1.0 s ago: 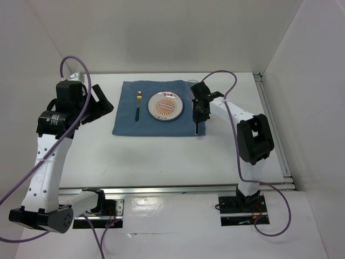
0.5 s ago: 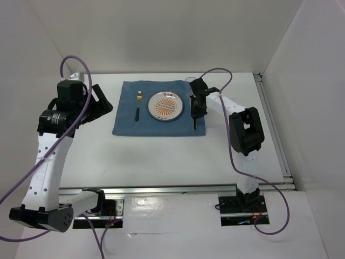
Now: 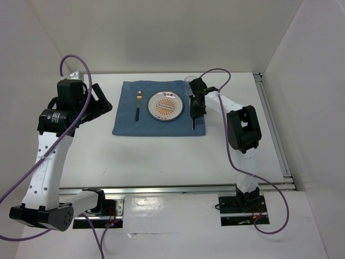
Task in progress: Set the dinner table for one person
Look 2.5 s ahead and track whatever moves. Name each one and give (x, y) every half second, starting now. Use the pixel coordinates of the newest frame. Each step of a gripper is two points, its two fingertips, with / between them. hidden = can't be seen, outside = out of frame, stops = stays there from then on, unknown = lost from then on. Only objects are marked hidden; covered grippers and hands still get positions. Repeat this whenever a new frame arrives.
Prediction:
robot's left gripper: (94, 113)/(111, 105) (94, 113)/(111, 105) (94, 113)/(111, 105) (94, 114)/(110, 106) (102, 121)/(117, 114) (103, 117)/(119, 110)
robot's right gripper: (193, 117)/(195, 117) (195, 122)/(197, 122) (194, 118)/(196, 118) (186, 118)/(200, 119) (206, 104)/(224, 108) (232, 111)/(249, 119)

